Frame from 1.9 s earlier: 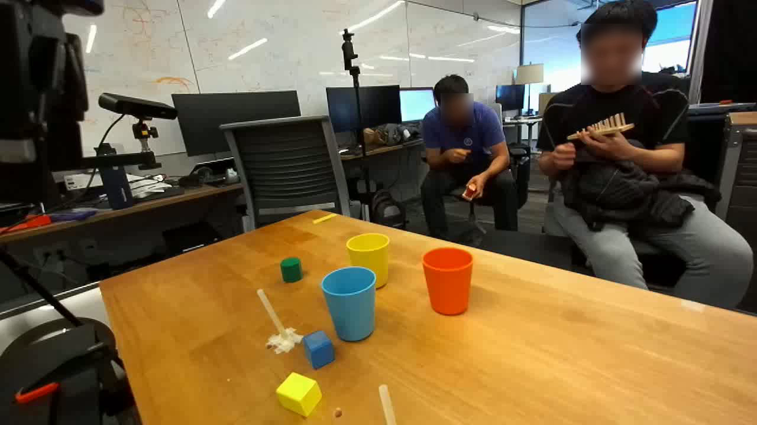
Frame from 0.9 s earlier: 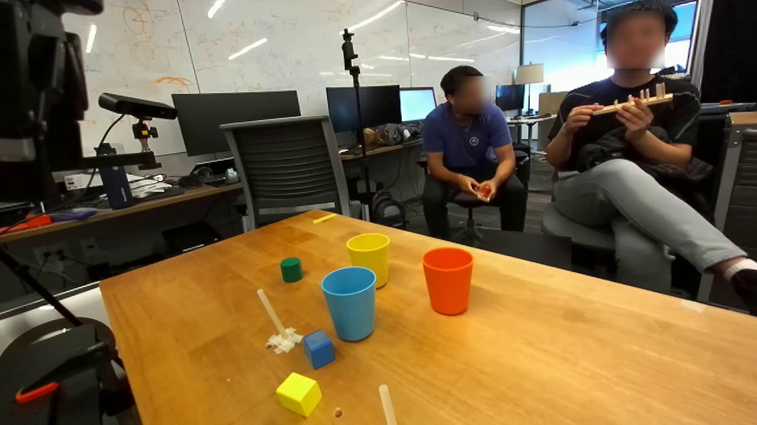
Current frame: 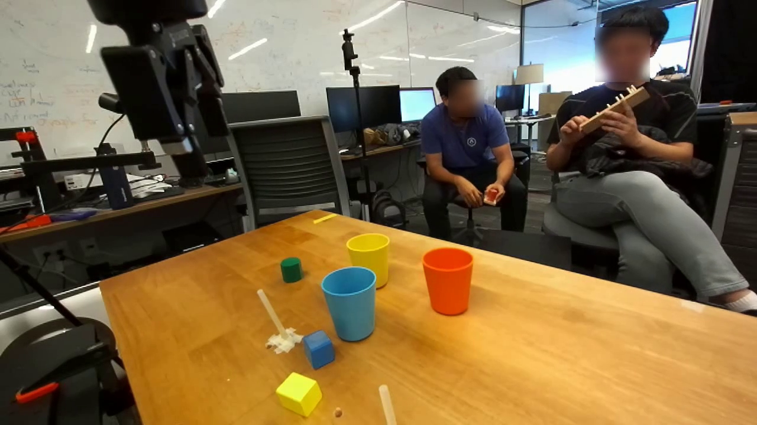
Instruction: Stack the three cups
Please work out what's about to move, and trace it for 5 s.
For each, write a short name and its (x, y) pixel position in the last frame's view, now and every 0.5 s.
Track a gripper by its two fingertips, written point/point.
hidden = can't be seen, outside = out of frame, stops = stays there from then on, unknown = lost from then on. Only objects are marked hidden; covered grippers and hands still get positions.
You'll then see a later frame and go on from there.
blue cup: (350, 303) (350, 303) (350, 303) (350, 303) (350, 303) (350, 303) (350, 303) (350, 303) (350, 303) (352, 302) (357, 285)
gripper: (198, 177)/(220, 140) (274, 187)/(291, 153) (315, 238)/(334, 199) (329, 285)/(346, 243) (334, 303)/(349, 262) (336, 322)/(350, 280) (345, 331)/(357, 290) (345, 332)/(357, 290) (345, 334)/(351, 312) (350, 319)/(351, 317) (349, 315)/(350, 313)

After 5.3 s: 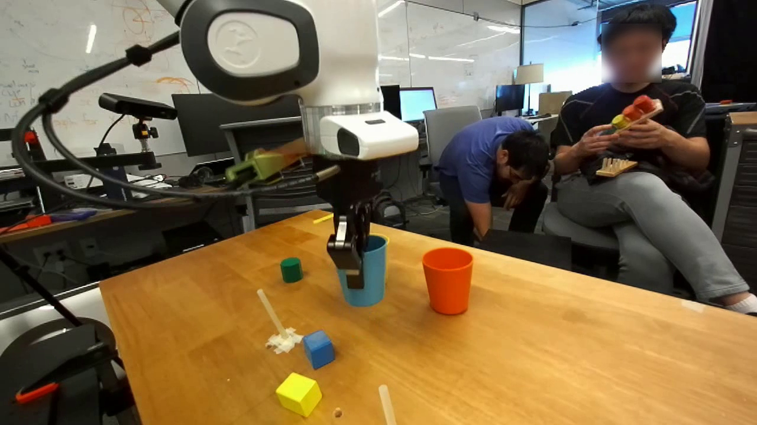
blue cup: (361, 269) (397, 186) (427, 185) (452, 213) (449, 233) (446, 247) (448, 267) stops
gripper: (357, 286)/(357, 284) (393, 203)/(394, 201) (423, 205)/(424, 203) (446, 233)/(447, 231) (442, 256)/(442, 254) (437, 266)/(439, 262) (433, 272)/(444, 245) (431, 267)/(446, 231) (426, 289)/(442, 251) (429, 303)/(440, 278) (439, 293)/(440, 290)

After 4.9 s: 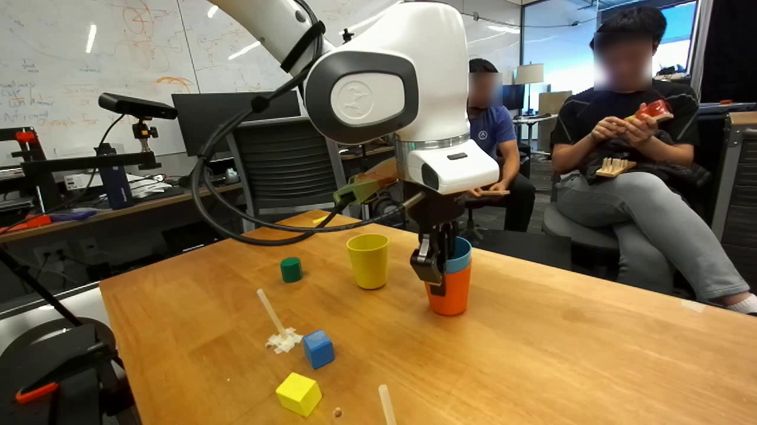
blue cup: (446, 268) (441, 249) (436, 231) (412, 204) (372, 188) (353, 194) (357, 206) (362, 218) (368, 233) (370, 242) (370, 242)
orange cup: (447, 282) (442, 263) (437, 245) (414, 219) (374, 201) (356, 206) (359, 219) (364, 230) (369, 244) (371, 251) (371, 251)
gripper: (437, 297)/(440, 291) (438, 290)/(440, 287) (436, 264)/(437, 262) (405, 225)/(407, 223) (365, 204)/(366, 202) (348, 213)/(349, 210) (352, 227)/(353, 224) (358, 238)/(359, 235) (364, 252)/(365, 250) (368, 256)/(376, 240) (365, 251)/(380, 222)

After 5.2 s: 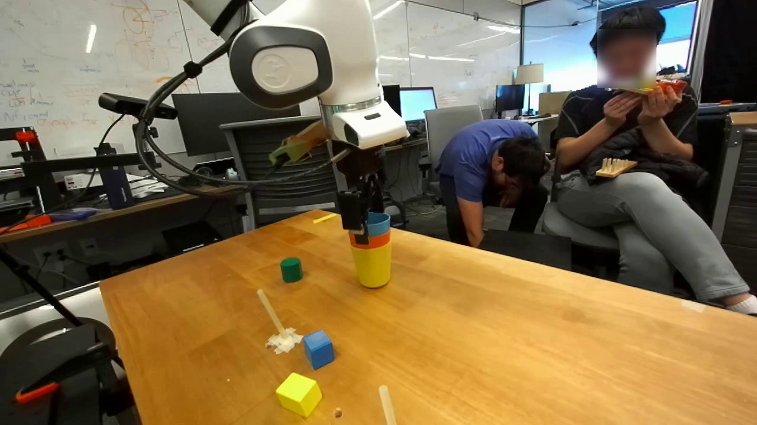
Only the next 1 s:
gripper: (364, 243)/(377, 214) (345, 189)/(351, 162) (258, 150)/(256, 124)

